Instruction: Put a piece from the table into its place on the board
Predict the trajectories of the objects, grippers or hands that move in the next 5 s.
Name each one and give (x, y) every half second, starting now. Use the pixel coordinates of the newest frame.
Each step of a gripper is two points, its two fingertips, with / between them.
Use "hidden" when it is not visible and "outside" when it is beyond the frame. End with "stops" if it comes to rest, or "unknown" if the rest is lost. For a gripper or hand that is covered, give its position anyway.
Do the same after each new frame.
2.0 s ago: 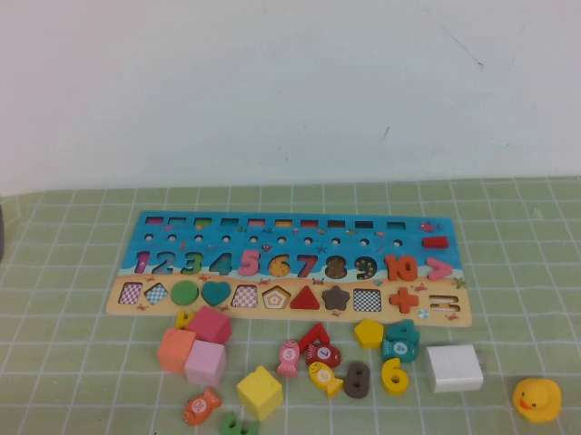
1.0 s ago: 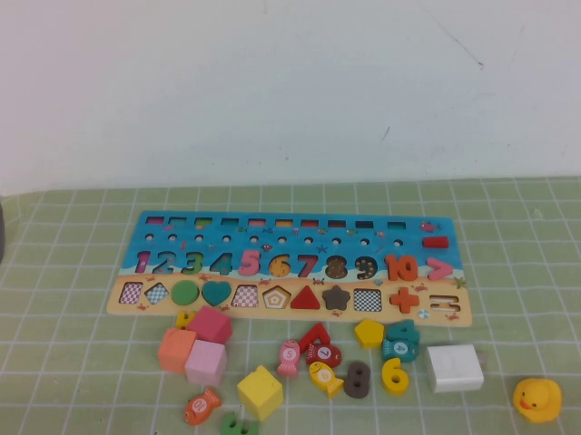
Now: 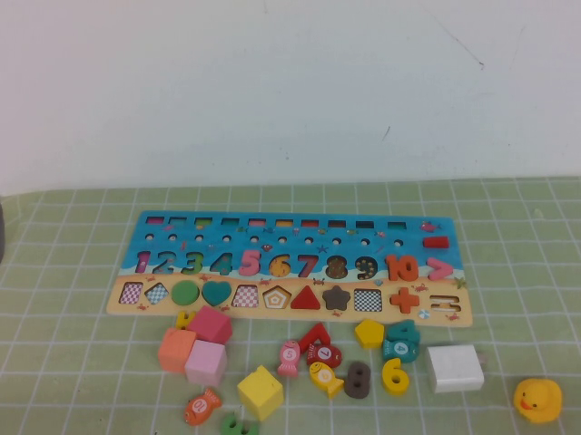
yellow number 6 piece: (394, 376) (394, 376) (394, 376) (394, 376) (394, 376) (394, 376) (394, 376) (394, 376) (397, 378) (357, 275) (297, 248)
robot's right gripper: outside outside outside outside (486, 365)/(486, 365) (408, 388)/(414, 383) (368, 387)/(405, 368) (374, 389)/(411, 373) (382, 389)/(404, 380) (353, 293)/(375, 282) (283, 248)/(305, 240)

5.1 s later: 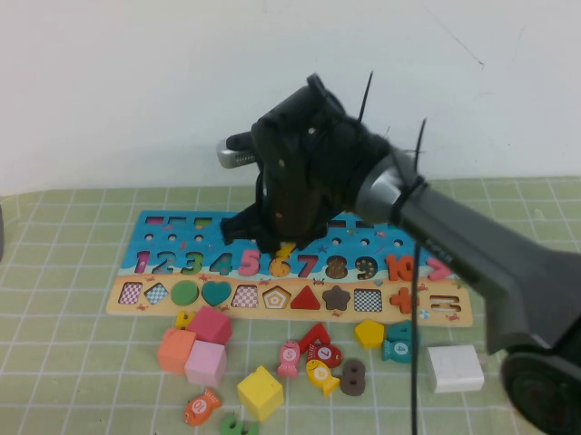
yellow number 6 piece: (284, 247) (282, 260) stops
robot's right gripper: (273, 250)/(295, 244) (273, 262)/(294, 259) (268, 270)/(288, 268) (265, 269)/(286, 267) (265, 268)/(290, 264) (268, 265)/(294, 262) (269, 265)/(296, 262) (269, 252)/(280, 250) (250, 155)/(250, 155) (184, 101)/(184, 101) (134, 35)/(134, 35)

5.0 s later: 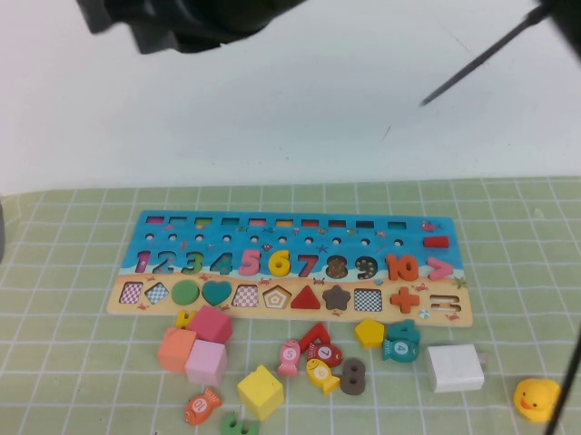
robot's right gripper: (134, 35)/(134, 35) outside outside (442, 42)/(442, 42) outside outside outside outside outside stops

